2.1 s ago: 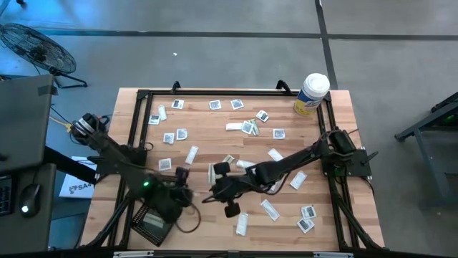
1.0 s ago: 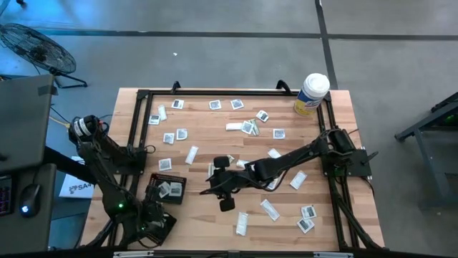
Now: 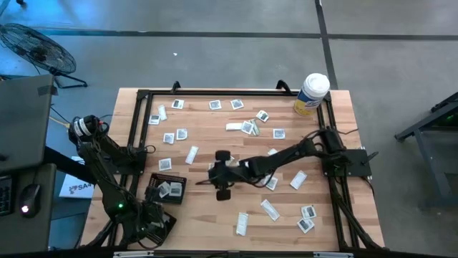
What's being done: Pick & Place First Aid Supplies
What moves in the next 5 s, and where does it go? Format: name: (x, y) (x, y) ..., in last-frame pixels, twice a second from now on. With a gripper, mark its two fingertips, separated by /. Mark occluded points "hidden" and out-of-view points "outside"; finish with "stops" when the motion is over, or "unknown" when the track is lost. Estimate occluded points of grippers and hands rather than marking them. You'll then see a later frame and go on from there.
robot's left gripper: (157, 214)/(157, 215) (161, 216)/(161, 217) (161, 216)/(161, 217) (161, 216)/(161, 217) (165, 216)/(164, 217) (158, 221)/(157, 222) (170, 201)/(170, 202) (191, 180)/(193, 189) (205, 170)/(210, 182) (215, 180)/(217, 191) (215, 174)/(218, 182)
robot's right gripper: (209, 178)/(209, 170) (208, 164)/(210, 158) (211, 167)/(213, 161) (214, 168)/(216, 163) (212, 167)/(214, 161) (213, 163)/(214, 160) (210, 161)/(210, 161) (213, 162)/(213, 162) (214, 174)/(215, 174) stops

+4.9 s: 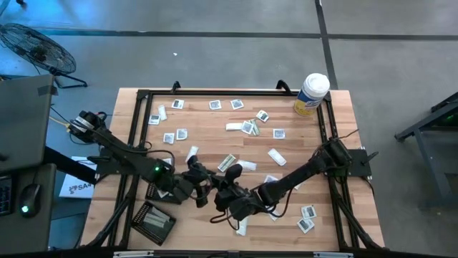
green-printed wrapped bandage: (226, 163) (226, 163) (226, 163) (226, 163) (226, 163) (226, 163) (226, 163) hidden hidden hidden (223, 188)
robot's left gripper: (216, 174)/(219, 185) (212, 175)/(212, 176) (181, 207)/(181, 207) (159, 222)/(159, 222) (152, 215)/(151, 216) (150, 195)/(148, 201) (174, 205)/(174, 212) (177, 195)/(177, 202) (179, 194)/(180, 201) (187, 194)/(188, 201) (200, 189)/(200, 196)
robot's right gripper: (211, 175)/(211, 175) (210, 174)/(210, 174) (212, 181)/(214, 175) (215, 175)/(218, 169) (217, 173)/(219, 167) (222, 176)/(223, 169) (222, 172)/(223, 166) (222, 174)/(222, 168) (223, 169)/(223, 163) (223, 167)/(224, 167) (218, 189)/(218, 189)

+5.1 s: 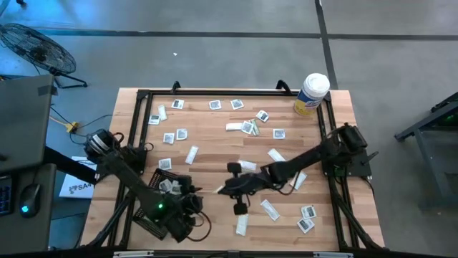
green-printed wrapped bandage: (223, 188) (221, 194) (218, 197) hidden hidden hidden hidden hidden hidden hidden hidden
white wrapped bandage: (242, 224) (242, 224) (242, 224) (242, 224) (242, 224) (242, 224) (242, 224) (242, 224) (242, 224) (236, 206) (233, 196)
robot's left gripper: (203, 187)/(203, 196) (218, 190)/(219, 201) (222, 194)/(222, 196) (206, 206)/(206, 206) (159, 211)/(159, 211) (155, 204)/(155, 204) (152, 211)/(153, 218) (187, 202)/(187, 211) (197, 187)/(198, 195) stops
robot's right gripper: (218, 193)/(218, 193) (218, 201)/(218, 201) (218, 199)/(218, 199) (218, 200)/(218, 195) (218, 198)/(218, 190) (217, 195)/(217, 187) (224, 212)/(221, 202) (237, 215)/(235, 206) (240, 216)/(239, 209) (236, 198)/(235, 192) (233, 187)/(235, 180)

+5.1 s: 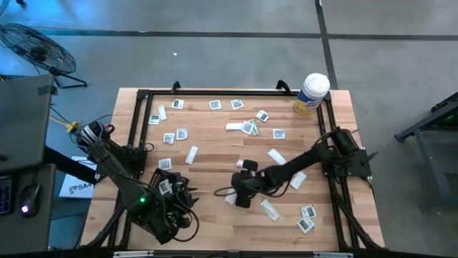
white wrapped bandage: (233, 194) (233, 194) (233, 193) (233, 191) (230, 189) (229, 189) (230, 189) (228, 189) (220, 190) (211, 190) (159, 223)
robot's left gripper: (197, 189)/(199, 197) (197, 188)/(198, 196) (198, 187)/(200, 195) (203, 185)/(205, 193) (206, 174)/(211, 184) (221, 181)/(225, 190) (226, 182)/(229, 191) (226, 181)/(229, 190) (228, 177)/(229, 182) (211, 189)/(211, 189) (157, 207)/(157, 207)
robot's right gripper: (235, 186)/(236, 180) (235, 186)/(236, 180) (236, 184)/(236, 183) (233, 182)/(233, 181) (229, 180)/(229, 180) (229, 181)/(229, 181) (229, 180)/(229, 180) (229, 179)/(229, 179) (228, 179)/(228, 179) (229, 185)/(230, 179) (229, 179)/(231, 171)

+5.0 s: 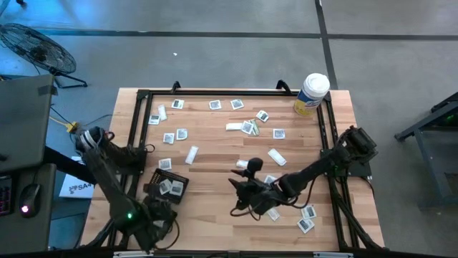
white wrapped bandage: (246, 165) (246, 165) (246, 165) (246, 165) (246, 165) hidden hidden hidden (239, 176) hidden (230, 177)
robot's left gripper: (157, 207)/(157, 207) (158, 207)/(158, 207) (153, 210)/(153, 214) (188, 220)/(187, 221) (208, 219)/(208, 219) (210, 221)/(210, 221) (210, 222)/(210, 222) (210, 221)/(210, 221) (207, 217)/(207, 217) stops
robot's right gripper: (229, 179)/(231, 171) (229, 178)/(231, 171) (228, 181)/(230, 174) (248, 184)/(249, 177) (236, 169)/(239, 165) (236, 164)/(240, 161) (236, 163)/(240, 160) (232, 170)/(235, 167) (229, 185)/(231, 180) (233, 173)/(236, 169) (222, 177)/(222, 172)

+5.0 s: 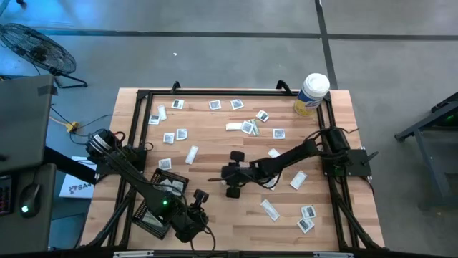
white wrapped bandage: (230, 177) (230, 176) (230, 176) (230, 176) hidden (227, 193) (221, 195) (216, 193) (202, 192) hidden hidden
robot's left gripper: (206, 217)/(206, 217) (206, 216)/(206, 216) (205, 217)/(205, 217) (207, 216)/(207, 216) (208, 214)/(208, 214) (207, 189)/(207, 191) (216, 187)/(214, 198) (218, 192)/(217, 198) (209, 191)/(209, 191) (157, 214)/(157, 214) (152, 219)/(152, 219)
robot's right gripper: (222, 177)/(222, 172) (222, 186)/(224, 181) (223, 184)/(224, 180) (225, 180)/(225, 180) (223, 190)/(223, 189) (222, 200)/(222, 200) (215, 199)/(215, 199) (213, 192)/(213, 192) (213, 191)/(213, 186) (213, 191)/(215, 181) (212, 184)/(213, 175)

